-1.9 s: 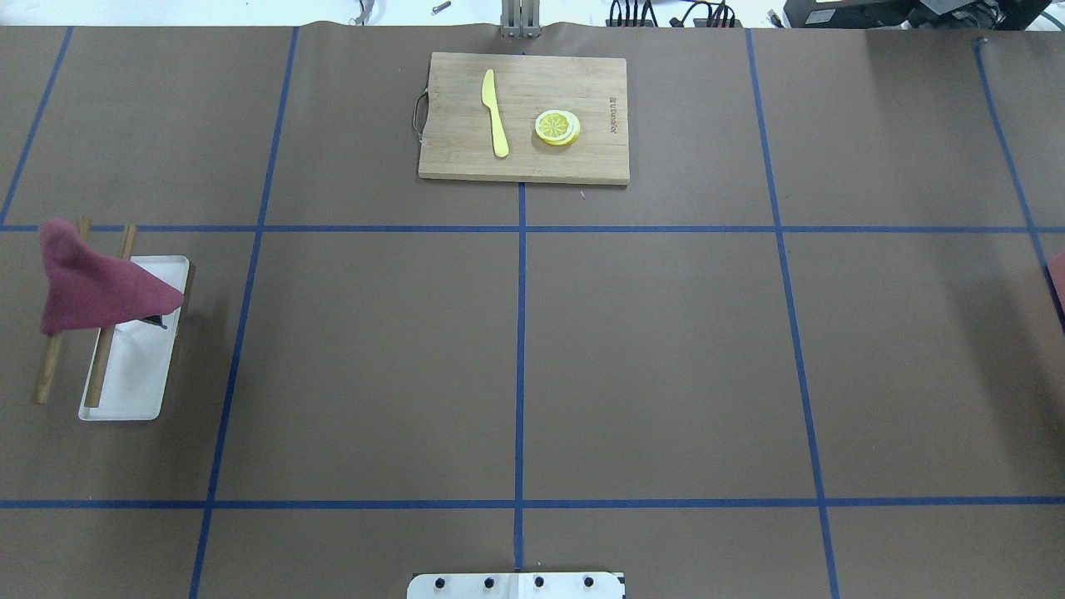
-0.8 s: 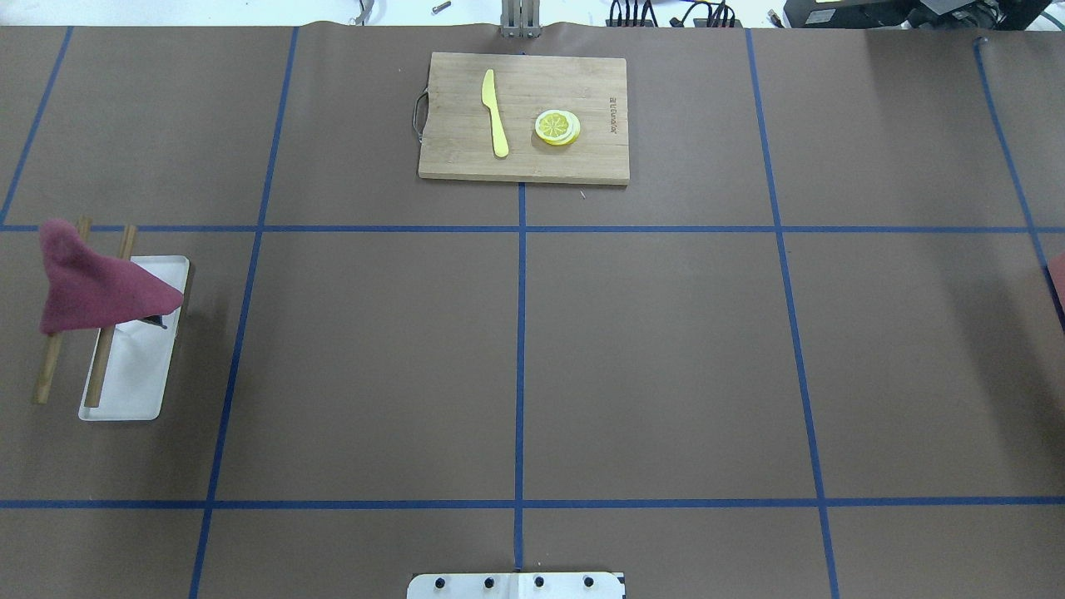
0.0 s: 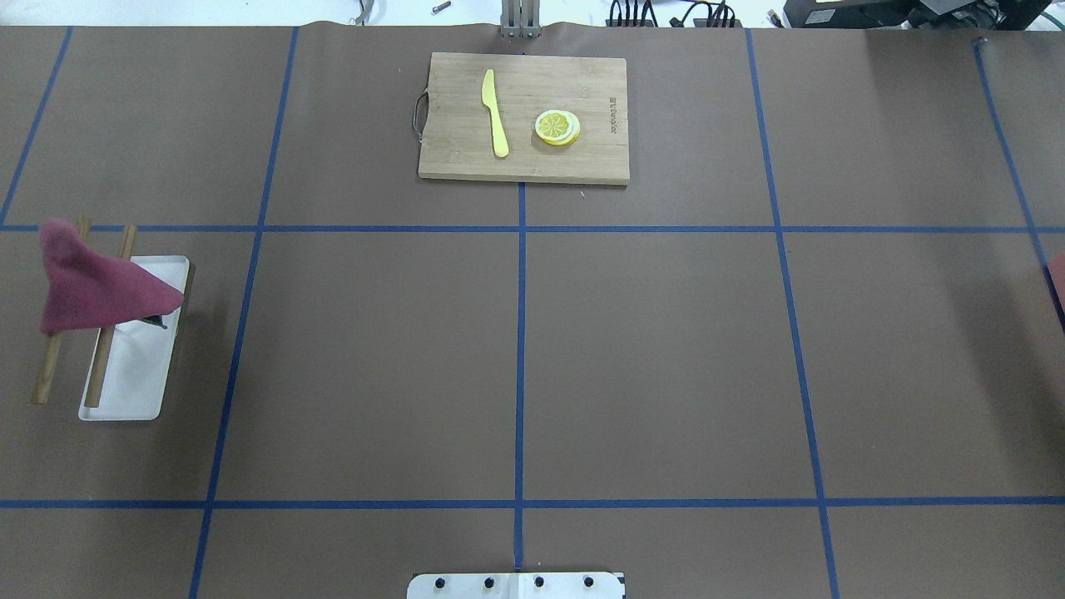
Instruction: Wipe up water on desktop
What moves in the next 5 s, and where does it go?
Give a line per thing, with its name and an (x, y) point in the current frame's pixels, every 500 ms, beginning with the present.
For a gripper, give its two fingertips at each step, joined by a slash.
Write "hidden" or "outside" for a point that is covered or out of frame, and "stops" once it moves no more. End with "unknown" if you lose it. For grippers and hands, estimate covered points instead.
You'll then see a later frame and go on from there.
pink cloth: (96, 285) (96, 285) (96, 285) (96, 285) (96, 285) (96, 285) (96, 285) (96, 285) (96, 285) (97, 283) (132, 271)
robot's left gripper: outside outside outside outside outside/(18, 187) outside/(69, 222) (17, 240)/(87, 237) (26, 246)/(91, 243) (30, 248)/(92, 246) (54, 249)/(78, 249) (87, 220)/(90, 220)

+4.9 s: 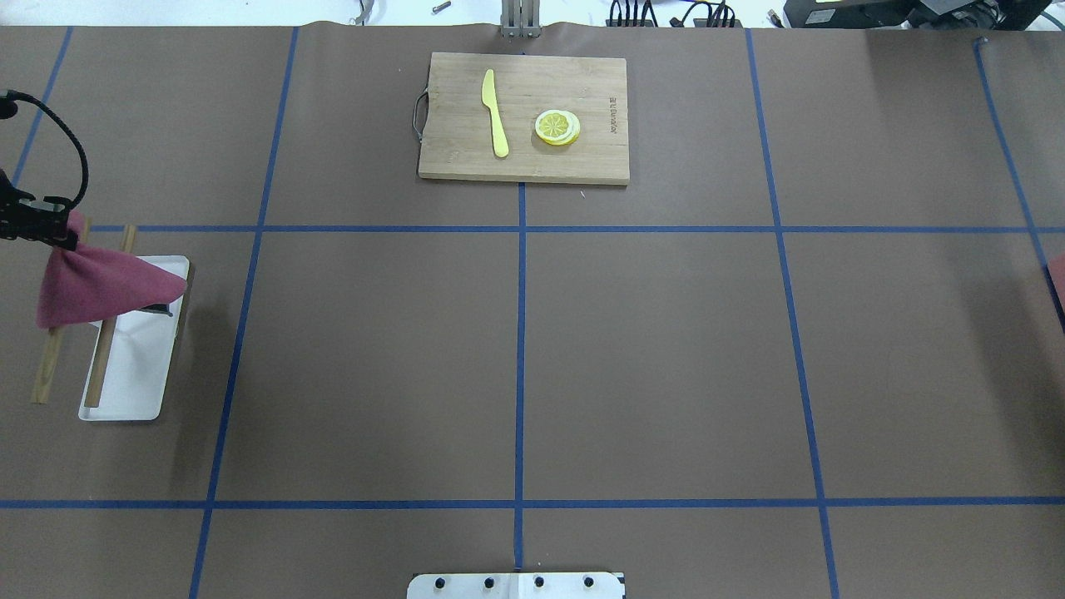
pink cloth: (98, 280) (219, 250) (339, 221) (433, 219) (485, 225) (538, 231) (549, 253) (555, 269) (550, 271) (552, 270) (574, 273)
robot's left gripper: (71, 238)/(74, 238) (179, 161)/(183, 161) (316, 170)/(320, 169) (422, 167)/(426, 167) (501, 168)/(505, 167) (520, 178)/(523, 177) (534, 195)/(538, 194) (549, 216)/(553, 215) (552, 224)/(556, 223) (552, 226)/(556, 224) (544, 225)/(560, 219)
robot's right gripper: outside outside outside (990, 208)/(1047, 191) (791, 215)/(852, 201) (636, 253)/(699, 216) (583, 282)/(645, 234) (568, 297)/(628, 247) (553, 313)/(611, 263) (560, 302)/(587, 278) (573, 293)/(578, 288)

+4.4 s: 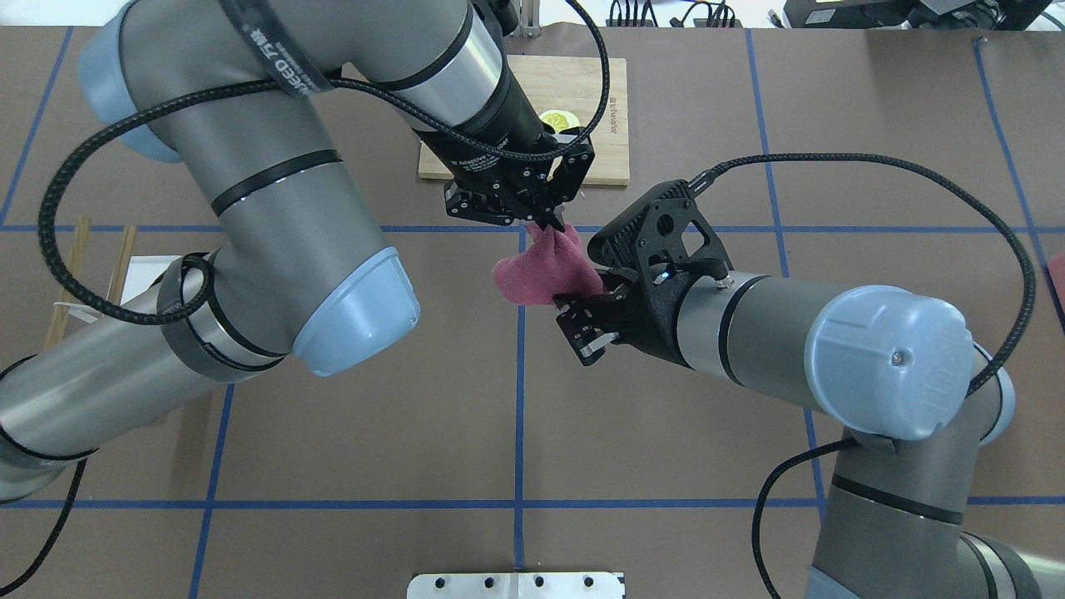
pink cloth: (549, 270) (571, 272) (594, 275) (616, 278) (654, 293) (707, 302) (796, 294) (750, 316) (620, 355) (611, 372) (706, 355)
robot's left gripper: (553, 226)/(557, 224) (545, 227)/(561, 221) (474, 166)/(540, 136) (383, 144)/(464, 101) (355, 169)/(434, 125) (348, 168)/(426, 124) stops
robot's right gripper: (557, 304)/(590, 276) (571, 293)/(576, 288) (610, 300)/(616, 296) (632, 313)/(638, 311) (633, 322)/(639, 320) (733, 317)/(739, 316) (856, 309)/(862, 307) (794, 326)/(800, 324) (643, 379)/(649, 378) (618, 405)/(624, 405) (765, 374)/(771, 373)

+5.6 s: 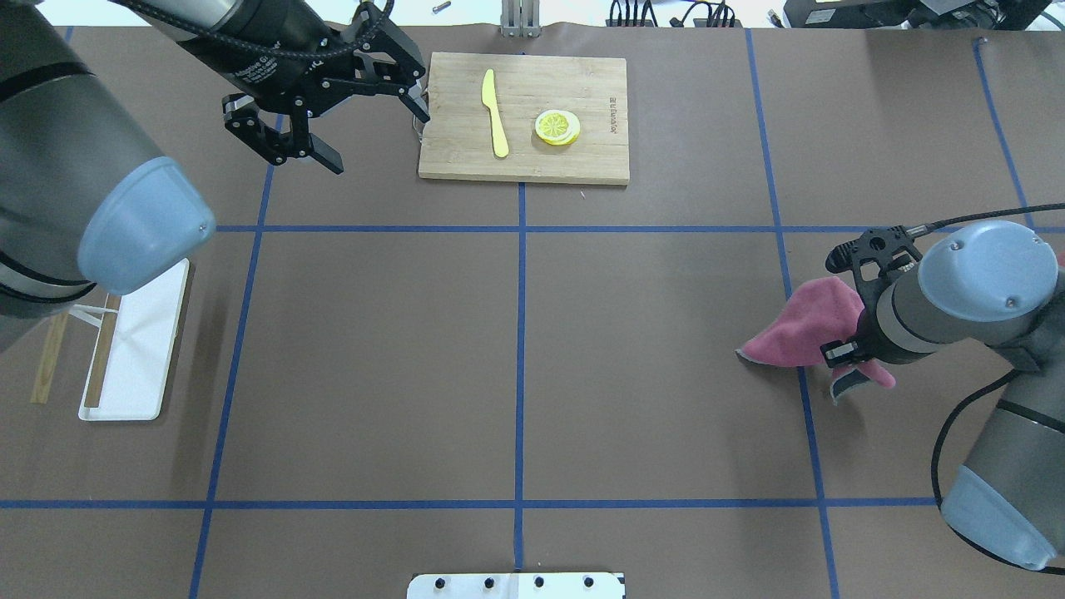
pink cloth: (817, 333) (673, 331) (648, 333) (672, 331) (806, 311) (968, 277) hidden hidden hidden hidden hidden
robot's left gripper: (343, 163)/(421, 116) (299, 158)/(374, 111) (120, 115)/(195, 92) outside/(3, 108) outside outside outside stops
robot's right gripper: (847, 358)/(853, 356) (703, 353)/(709, 352) (613, 367)/(619, 367) (696, 356)/(702, 355) (837, 337)/(843, 336) (1003, 293)/(1009, 292) outside outside outside outside outside

